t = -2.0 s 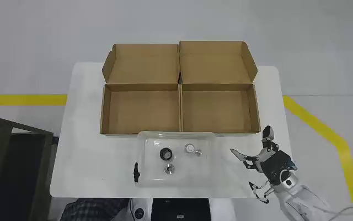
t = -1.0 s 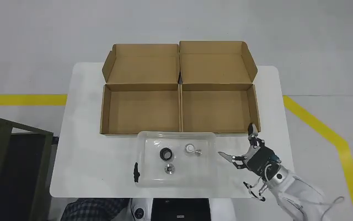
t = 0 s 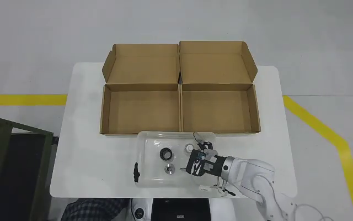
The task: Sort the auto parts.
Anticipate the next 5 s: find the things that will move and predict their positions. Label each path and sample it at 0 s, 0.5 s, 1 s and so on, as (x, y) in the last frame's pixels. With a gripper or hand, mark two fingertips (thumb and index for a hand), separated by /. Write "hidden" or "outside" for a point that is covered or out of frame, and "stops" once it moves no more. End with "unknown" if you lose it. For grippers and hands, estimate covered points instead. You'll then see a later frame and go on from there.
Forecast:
small white spray bottle: (190, 149) (190, 149) (188, 151) (183, 153) (191, 138) (201, 125) (203, 113) (199, 103) (197, 99) stops
robot's right gripper: (181, 172)/(193, 135) (181, 167)/(190, 138) (182, 155)/(186, 144) (174, 162)/(177, 150) (182, 148)/(186, 134) (198, 129)/(202, 116) (198, 115)/(205, 104) (190, 105)/(197, 96) (191, 99)/(198, 92) (188, 103)/(198, 92) (188, 114)/(209, 84)

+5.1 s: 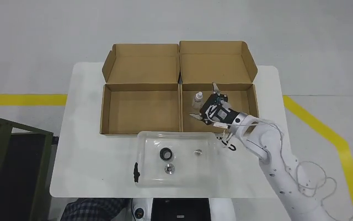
small yellowish vial with silver cap: (198, 152) (198, 152) hidden (198, 152) (198, 152) (197, 152) (197, 152) hidden (187, 138) (195, 128) (202, 121)
robot's right gripper: (189, 117)/(211, 86) (189, 154)/(203, 116) (192, 172)/(200, 134) (195, 172)/(200, 137) (195, 164)/(199, 142) (196, 157)/(198, 145) (192, 154)/(192, 149) (183, 150)/(185, 145) (183, 141)/(185, 136) (194, 128)/(196, 122) (195, 127)/(198, 121)

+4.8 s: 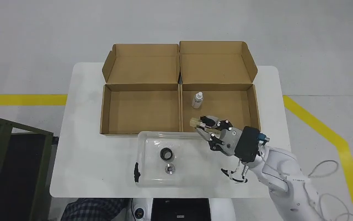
small yellowish vial with silver cap: (199, 124) (208, 117) (216, 109) (214, 105) (212, 107) hidden (212, 107) stops
robot's right gripper: (196, 127)/(199, 121) (197, 124)/(200, 119) (211, 111)/(214, 107) (210, 107)/(212, 103) (209, 109)/(211, 105) (204, 113)/(213, 99) (195, 128)/(205, 109) (175, 154)/(181, 135) (165, 165)/(169, 143) (163, 162)/(167, 142) (162, 162)/(166, 140)

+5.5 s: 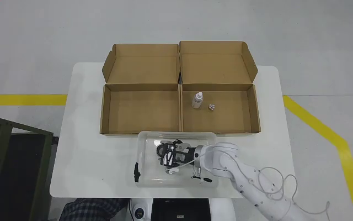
black cylindrical sleeve: (163, 150) (166, 149) (168, 144) (171, 135) (170, 121) (164, 106) (162, 102) hidden hidden (164, 103) (164, 103)
human hand: outside outside outside outside outside (54, 215)/(78, 208) (58, 206)/(80, 201) (60, 206)/(81, 201) (52, 215)/(76, 207) outside outside
robot's right gripper: (159, 159)/(162, 143) (157, 161)/(161, 143) (169, 152)/(174, 133) (172, 145)/(178, 128) (161, 133)/(167, 116) (158, 110)/(165, 96) (155, 106)/(162, 93) (157, 107)/(164, 95) (154, 113)/(166, 89) (150, 140)/(159, 109) (157, 171)/(160, 141)

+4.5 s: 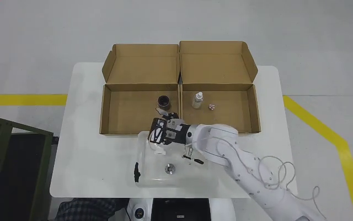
silver metal bushing: (170, 169) hidden (170, 169) (170, 169) hidden (166, 165) (167, 157) (173, 144) (174, 131) (167, 123) (163, 118)
robot's right gripper: (150, 140)/(159, 109) (157, 171)/(160, 141) (167, 179)/(167, 152) (168, 179)/(168, 153) (167, 175)/(167, 157) (163, 171)/(163, 161) (162, 162)/(164, 152) (169, 149)/(172, 139) (169, 134)/(173, 124) (160, 128)/(164, 119) (157, 121)/(161, 112)

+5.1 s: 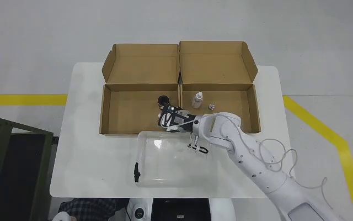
robot's right gripper: (158, 121)/(161, 112) (159, 121)/(162, 113) (160, 121)/(163, 113) (161, 122)/(164, 113) (160, 124)/(163, 111) (154, 125)/(158, 110) (172, 128)/(179, 111) (215, 127)/(229, 111) (239, 144)/(272, 120) (244, 148)/(277, 125) (244, 148)/(277, 125)

